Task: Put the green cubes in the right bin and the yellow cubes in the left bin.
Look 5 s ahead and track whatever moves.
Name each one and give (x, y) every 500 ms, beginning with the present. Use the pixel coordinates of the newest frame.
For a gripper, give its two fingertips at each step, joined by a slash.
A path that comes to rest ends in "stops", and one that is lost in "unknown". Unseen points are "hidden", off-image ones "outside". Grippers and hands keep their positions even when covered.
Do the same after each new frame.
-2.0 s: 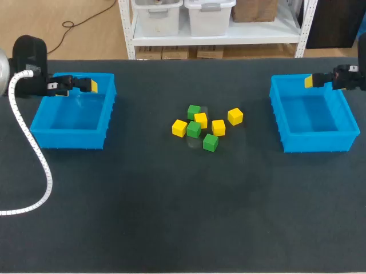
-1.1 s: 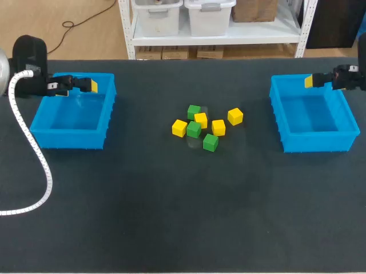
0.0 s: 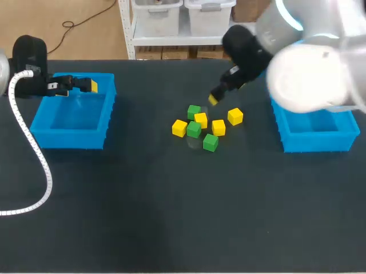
robot's right gripper: (214, 101)/(236, 87) (200, 122)/(222, 107) (206, 124)/(229, 109) (203, 140)/(229, 126) (197, 145)/(225, 139) (191, 141)/(218, 133) (196, 145)/(222, 134) (195, 146)/(220, 134) (194, 148)/(219, 132) (195, 148)/(221, 133) (197, 148)/(220, 129)

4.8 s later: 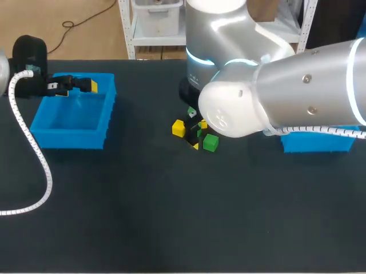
green cube: (210, 143) (210, 143) (210, 143) (210, 143) (239, 120) (267, 97) (287, 94) (301, 106) (307, 110) stops
robot's right gripper: (197, 146)/(221, 128) (199, 156)/(220, 134) (202, 157)/(223, 136) (204, 151)/(219, 137) (207, 133)/(216, 126) (249, 91)/(260, 88) (298, 89)/(310, 90) (283, 83)/(310, 82) (229, 88)/(256, 77) (192, 107)/(218, 96) (187, 106)/(213, 97)

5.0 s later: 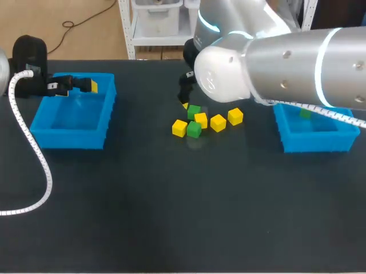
green cube: (194, 112) (194, 112) (194, 112) (194, 112) (194, 112) (194, 112) (193, 113) (193, 105) (213, 81) (269, 68) (282, 92)
robot's right gripper: (187, 106)/(213, 97) (185, 101)/(212, 96) (190, 95)/(219, 92) (183, 101)/(213, 101) (181, 107)/(211, 108) (177, 110)/(206, 109) (182, 111)/(204, 111) (188, 108)/(198, 108) (207, 78)/(217, 78) (264, 64)/(275, 66) (299, 93)/(310, 96)

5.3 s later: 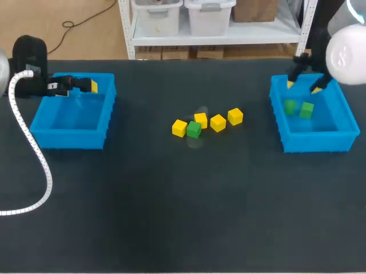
robot's right gripper: (291, 87)/(310, 92) (245, 61)/(273, 55) (201, 84)/(223, 68) (191, 109)/(202, 87) (182, 122)/(197, 103) (185, 135)/(202, 116) (185, 137)/(202, 118) (184, 140)/(202, 122) stops

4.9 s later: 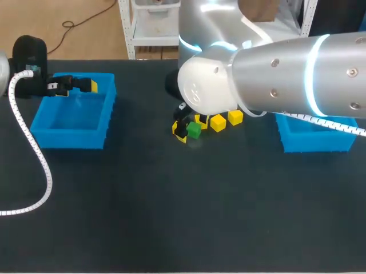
green cube: (194, 131) (193, 131) (192, 132) (192, 133) (192, 133) (191, 134) (193, 125) (215, 99) (258, 77) (293, 72) (303, 82)
robot's right gripper: (184, 140)/(203, 123) (182, 143)/(202, 125) (180, 145)/(200, 127) (182, 150)/(201, 131) (180, 147)/(199, 128) (183, 143)/(194, 131) (184, 136)/(191, 129) (205, 97)/(214, 91) (254, 77)/(264, 73) (289, 77)/(299, 75) (294, 78)/(305, 77)

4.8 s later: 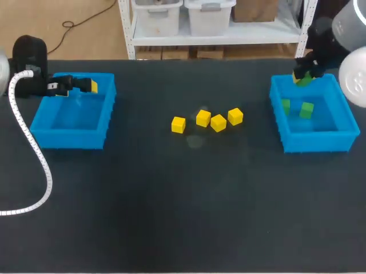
green cube: (304, 78) (301, 87) (299, 96) stops
yellow cube: (178, 125) (178, 125) (178, 125) (178, 125) (178, 125) (178, 125) (178, 125) (178, 125) (160, 91) (73, 81) (69, 95)
robot's left gripper: (67, 93)/(95, 90) (67, 93)/(95, 90) (59, 95)/(87, 94) (106, 94)/(134, 96) (152, 104)/(179, 110) (162, 115)/(188, 124) (165, 121)/(191, 133) (173, 125)/(184, 131) (153, 90)/(164, 95) (67, 82)/(80, 84) (54, 94)/(86, 100)
robot's right gripper: (296, 80)/(306, 79) (289, 79)/(311, 77) stops

